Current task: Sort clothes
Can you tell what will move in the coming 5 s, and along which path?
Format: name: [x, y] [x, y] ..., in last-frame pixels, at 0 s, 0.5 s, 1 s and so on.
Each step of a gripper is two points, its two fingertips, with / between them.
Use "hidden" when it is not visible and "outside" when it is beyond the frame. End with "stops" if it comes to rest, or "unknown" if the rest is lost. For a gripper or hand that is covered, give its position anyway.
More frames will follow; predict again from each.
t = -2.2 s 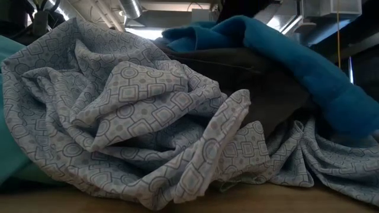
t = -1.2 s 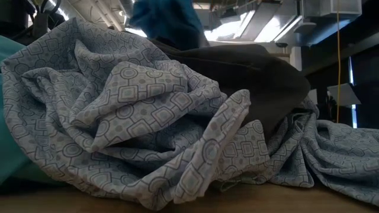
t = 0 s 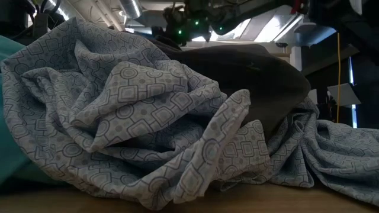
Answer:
teal garment: [27, 115] [27, 115] [27, 115] [27, 115] [27, 115] [27, 115] [27, 115] [27, 119] [27, 118] [35, 90] [62, 49]
dark olive trousers: [228, 86] [228, 86] [228, 86] [228, 86] [228, 86] [228, 86] [228, 86] [228, 86] [228, 86] [219, 79] [209, 79]
light blue patterned cloth: [160, 123] [160, 123] [160, 123] [160, 123] [160, 123] [160, 123] [160, 123] [160, 123] [160, 123] [156, 122] [153, 129]
left gripper: outside outside outside outside [80, 41]/[98, 33] [50, 37]/[68, 34] [41, 68]/[74, 66] [39, 78]/[62, 78] [49, 69]/[58, 69] [71, 31]/[77, 31] outside
right gripper: [159, 46]/[171, 50] [159, 52]/[174, 58] [161, 33]/[171, 39] outside [242, 5]/[249, 9] [275, 12]/[276, 31] [274, 26]/[275, 46] stops

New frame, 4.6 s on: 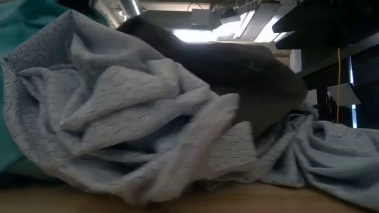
teal garment: [37, 86] [66, 43] [103, 28] [140, 16] [140, 23] [138, 31] hidden hidden hidden hidden hidden
dark olive trousers: [218, 78] [208, 79] [203, 79] [199, 79] stops
light blue patterned cloth: [155, 122] [153, 130] [152, 132] stops
left gripper: [74, 25]/[80, 25] outside outside outside outside [141, 24]/[146, 22] [137, 33]/[147, 31] [132, 50]/[150, 47] [131, 56]/[148, 53] [120, 49]/[137, 46] [95, 52]/[108, 49]

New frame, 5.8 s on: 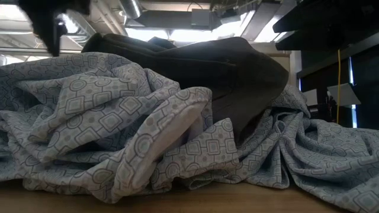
black garment: hidden hidden hidden hidden hidden hidden [53, 55] [96, 28] [120, 19] hidden hidden
left gripper: [54, 56]/[59, 52] [41, 81]/[64, 77] [30, 99]/[54, 95] [29, 108]/[44, 105] [32, 106]/[38, 105] [34, 90]/[40, 89] [43, 62]/[49, 60] outside outside [128, 47]/[141, 45] [131, 65]/[145, 61]
right gripper: [273, 28]/[275, 47] [273, 31]/[275, 48] [271, 36]/[275, 51] stops

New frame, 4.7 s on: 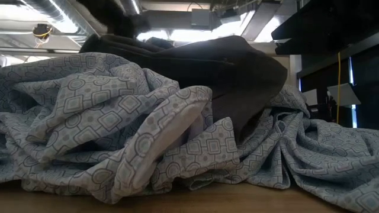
dark olive trousers: [197, 78] [197, 78] [197, 78] [197, 78] [197, 78] [197, 78] [197, 78] [196, 79] [193, 79] [182, 74] [174, 64]
left gripper: [128, 47]/[141, 45] [131, 69]/[145, 66] [126, 64]/[140, 60] [113, 46]/[128, 44] [117, 30]/[135, 27] [120, 14]/[142, 9] [110, 24]/[132, 19] [94, 43]/[116, 38] [80, 60]/[101, 55] [80, 65]/[93, 62] [80, 68]/[87, 67]

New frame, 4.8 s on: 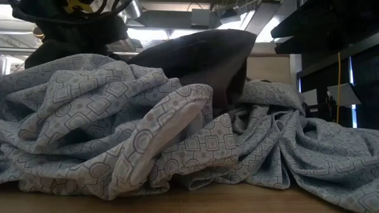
dark olive trousers: [175, 71] [171, 50] [165, 32] [146, 29] [127, 25] [123, 25] [130, 26] [136, 35] [143, 46] hidden hidden
light blue patterned cloth: [151, 133] [151, 132] [150, 130] [146, 129] [143, 127] stops
left gripper: [80, 68]/[87, 67] outside outside outside outside outside outside outside [134, 43]/[139, 41] [132, 52]/[142, 49] [134, 66]/[146, 62]

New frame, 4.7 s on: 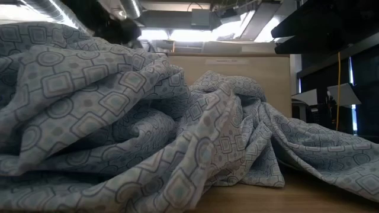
left gripper: [130, 58]/[143, 54] [136, 71]/[148, 67] [139, 72]/[151, 69] [118, 58]/[134, 54] [132, 50]/[144, 45] [149, 60]/[159, 54] [152, 66]/[161, 61] [153, 66]/[161, 62] [146, 53]/[152, 50] stops

